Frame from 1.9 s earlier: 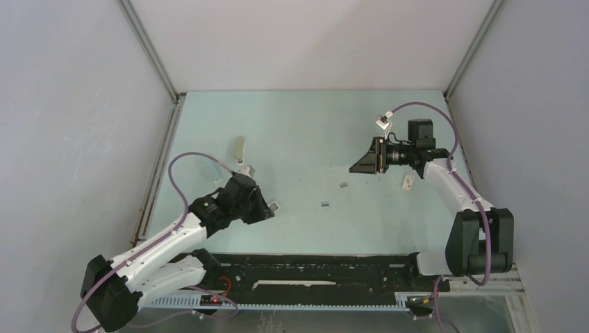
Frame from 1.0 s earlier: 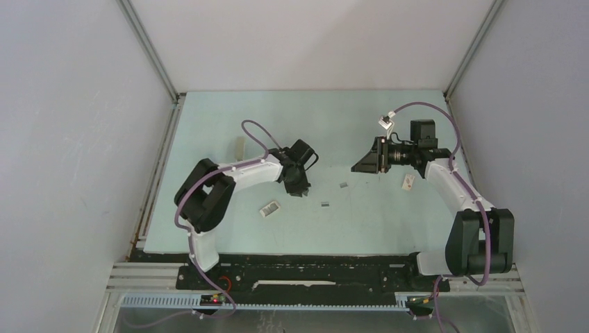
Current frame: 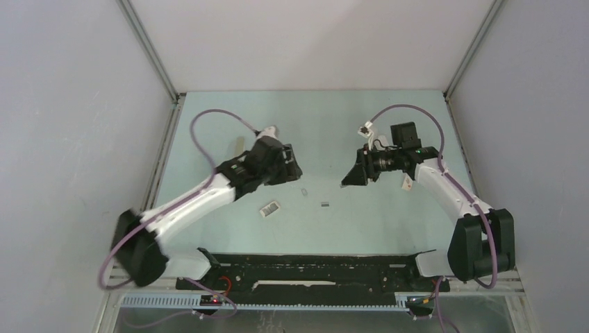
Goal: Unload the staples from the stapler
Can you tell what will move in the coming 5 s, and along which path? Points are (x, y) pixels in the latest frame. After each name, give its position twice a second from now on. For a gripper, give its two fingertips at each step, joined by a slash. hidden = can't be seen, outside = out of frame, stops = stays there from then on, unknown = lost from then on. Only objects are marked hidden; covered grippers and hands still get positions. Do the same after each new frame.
small grey staple strip: (305, 191) (305, 191) (305, 191) (305, 191) (305, 191) (305, 191) (304, 192) (299, 194) (292, 196) (285, 198) hidden
robot's left gripper: (283, 176)/(301, 172) (238, 191)/(260, 184) (230, 192)/(251, 183) (230, 195)/(250, 184) (230, 195)/(250, 184) (230, 194)/(249, 183) (230, 194)/(249, 183) (230, 194)/(249, 183) (230, 193)/(249, 182) (229, 203)/(246, 190) (226, 205)/(242, 191)
robot's right gripper: (341, 182)/(346, 178) (316, 187)/(323, 182) (308, 191)/(318, 186) (304, 186)/(314, 182) (296, 190)/(305, 186) (300, 193)/(309, 188) (301, 192)/(307, 189) (302, 192)/(303, 191) (300, 194)/(301, 193) (280, 196)/(282, 195) (265, 204)/(266, 203)

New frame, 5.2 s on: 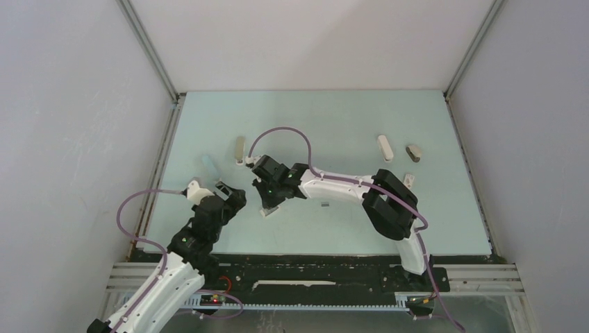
robot's left gripper: (226, 205)/(242, 191) (226, 207)/(242, 193) (226, 207)/(242, 193) (226, 207)/(242, 193) (226, 207)/(242, 194) (226, 207)/(242, 194) (226, 207)/(242, 194) (225, 202)/(241, 189) (227, 196)/(242, 184) (233, 193)/(247, 182) (235, 193)/(249, 182)
robot's right gripper: (266, 205)/(267, 205) (267, 205)/(268, 204) (268, 206)/(269, 205) (268, 206)/(269, 205) (267, 207)/(269, 206) (269, 208)/(271, 206) (267, 209)/(273, 205) (263, 202)/(270, 195) (289, 207)/(292, 196) (324, 193)/(328, 184) (332, 195)/(335, 187)

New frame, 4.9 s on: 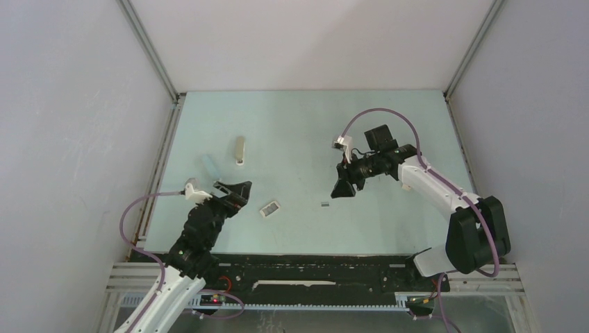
robot's right gripper: (332, 195)/(336, 187) (332, 195)/(336, 186) (333, 197)/(337, 188) (340, 196)/(347, 189) (350, 178)/(351, 166) (346, 182)/(343, 172) (345, 188)/(342, 179) (344, 189)/(341, 182) stops

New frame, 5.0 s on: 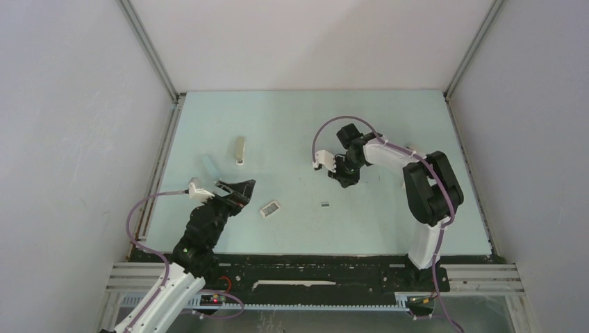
robot's left gripper: (241, 191)/(252, 180) (240, 192)/(252, 181) (237, 196)/(249, 184) (230, 202)/(244, 189) (225, 204)/(239, 191) stops
robot's right gripper: (343, 185)/(343, 184) (326, 192)/(326, 190) (304, 211)/(304, 210) (293, 222)/(293, 221) (281, 220)/(282, 219) (276, 216)/(277, 214) (269, 205)/(269, 204) (270, 206)/(270, 205) (272, 205)/(272, 205) (272, 205)/(275, 201) (271, 205)/(275, 199)

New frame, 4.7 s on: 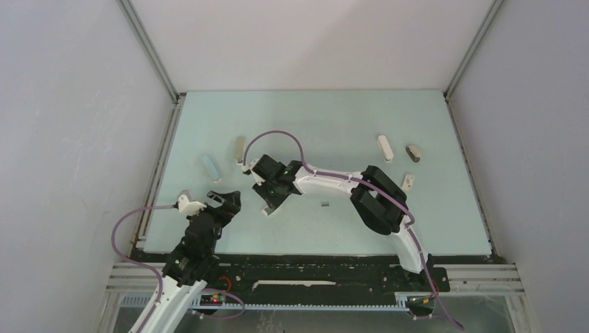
robot's left gripper: (222, 206)/(237, 192) (222, 206)/(237, 192) (227, 200)/(240, 187) (232, 196)/(244, 184) (235, 193)/(247, 182) (237, 194)/(249, 183) (247, 195)/(260, 185) (268, 183)/(287, 181) (299, 175)/(317, 190) (325, 184)/(334, 202) (329, 189)/(334, 203)
robot's right gripper: (271, 206)/(276, 201) (271, 200)/(275, 194) (297, 206)/(298, 198) (317, 206)/(318, 197) (324, 209)/(324, 201) (326, 207)/(326, 199) (330, 204)/(331, 196) (343, 189)/(345, 181) (355, 181)/(357, 175) (365, 176)/(368, 170) (368, 174)/(371, 170)

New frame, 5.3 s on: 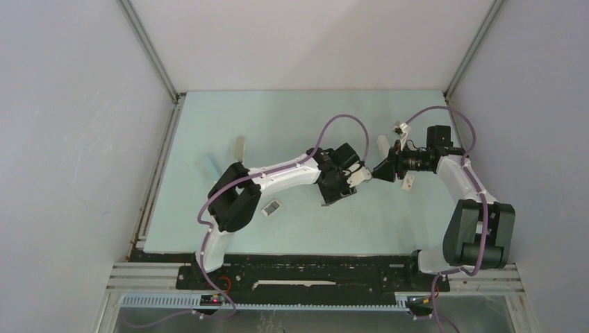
robot's left gripper: (328, 190)/(333, 203) (327, 195)/(331, 206) (326, 199)/(329, 207) (327, 201)/(329, 207) (326, 202)/(327, 204) (318, 205)/(319, 206) (309, 199)/(311, 200) (286, 198)/(287, 198) (278, 200)/(279, 199) (270, 206)/(272, 205) (266, 209)/(267, 207)

